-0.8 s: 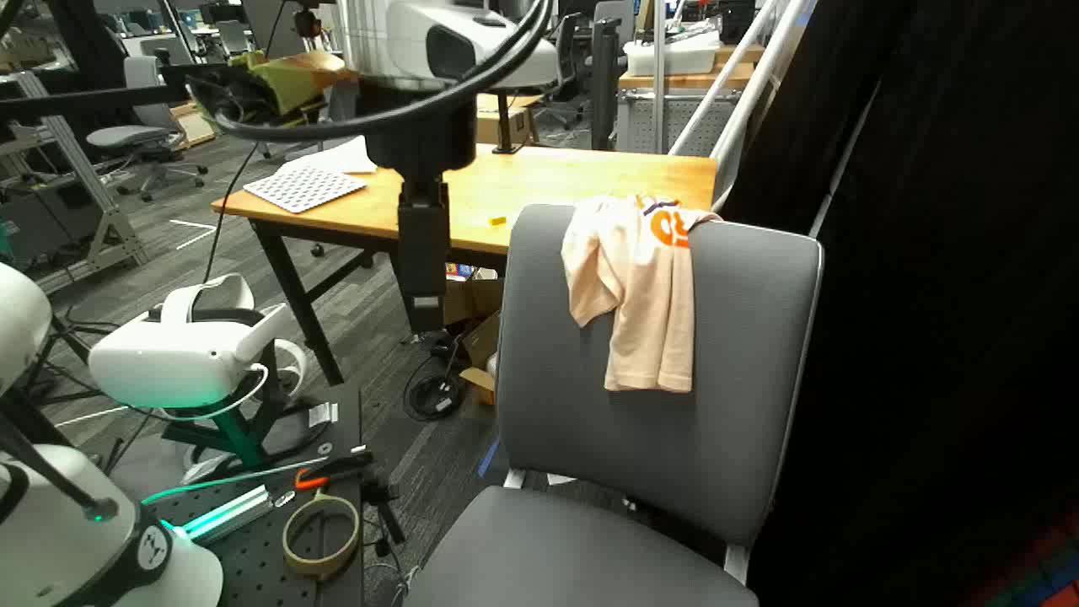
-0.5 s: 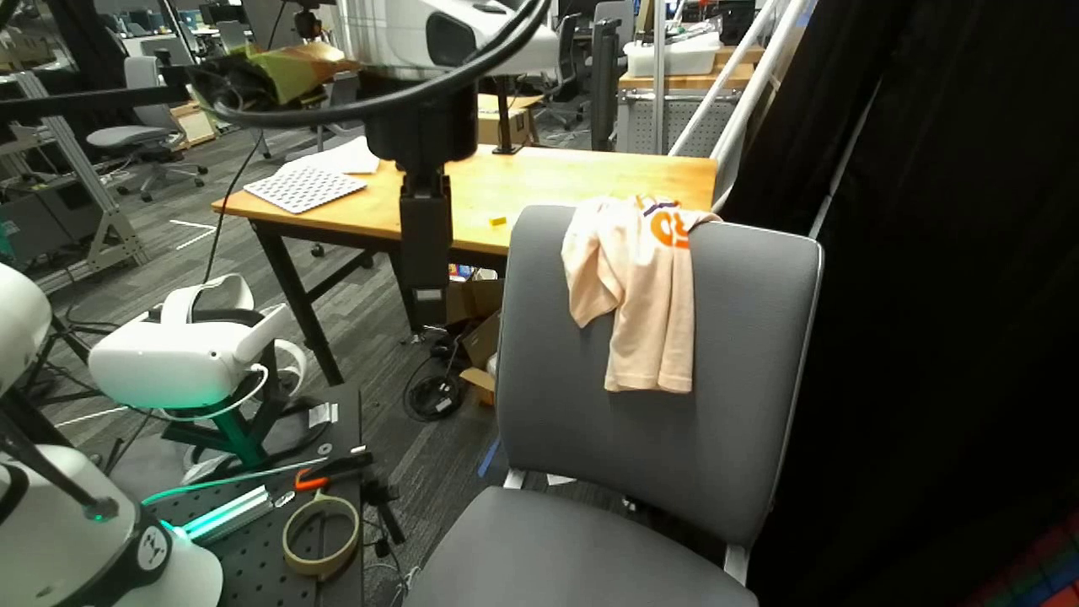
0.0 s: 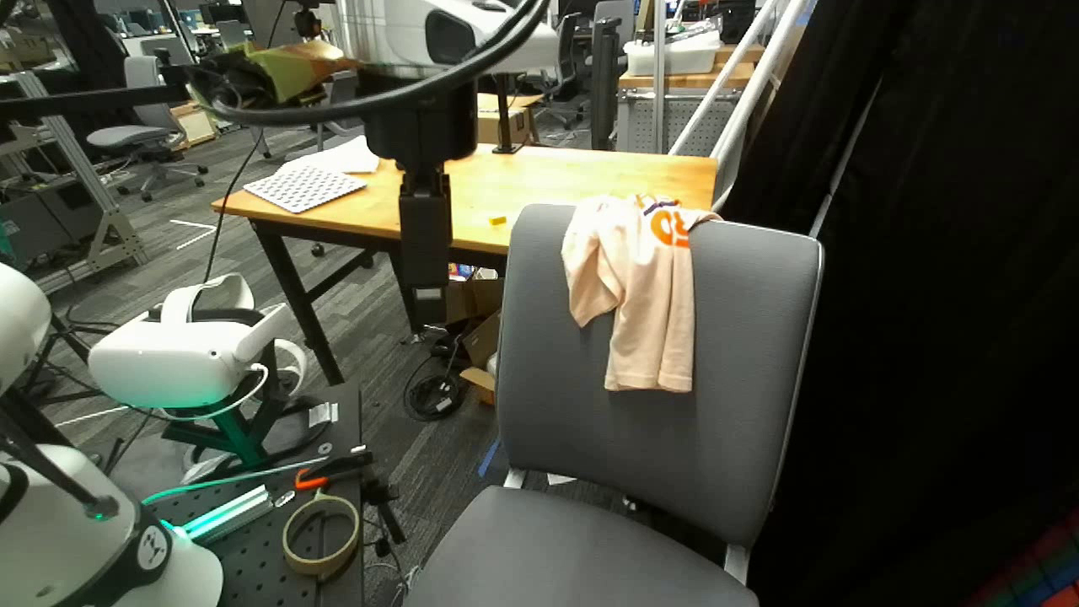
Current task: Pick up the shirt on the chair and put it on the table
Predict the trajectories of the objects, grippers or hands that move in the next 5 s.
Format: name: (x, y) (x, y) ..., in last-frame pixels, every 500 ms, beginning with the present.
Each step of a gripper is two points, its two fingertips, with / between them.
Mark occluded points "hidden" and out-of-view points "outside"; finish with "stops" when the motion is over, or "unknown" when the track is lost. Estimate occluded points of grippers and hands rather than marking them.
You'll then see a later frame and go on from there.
peach shirt with orange print: (636, 288) (636, 288) (636, 288) (636, 288) (636, 288) (635, 288) (633, 285) (629, 276) (590, 182) (552, 161) (543, 177)
gripper: (434, 322)/(434, 270) (450, 305)/(444, 259) (549, 181)/(508, 168) (615, 169)/(558, 160) (649, 201)/(590, 190) (657, 224)/(605, 211) (644, 228)/(624, 223) (633, 206)/(627, 205) (575, 92)/(570, 92) (533, 72)/(528, 73) (535, 129)/(532, 129)

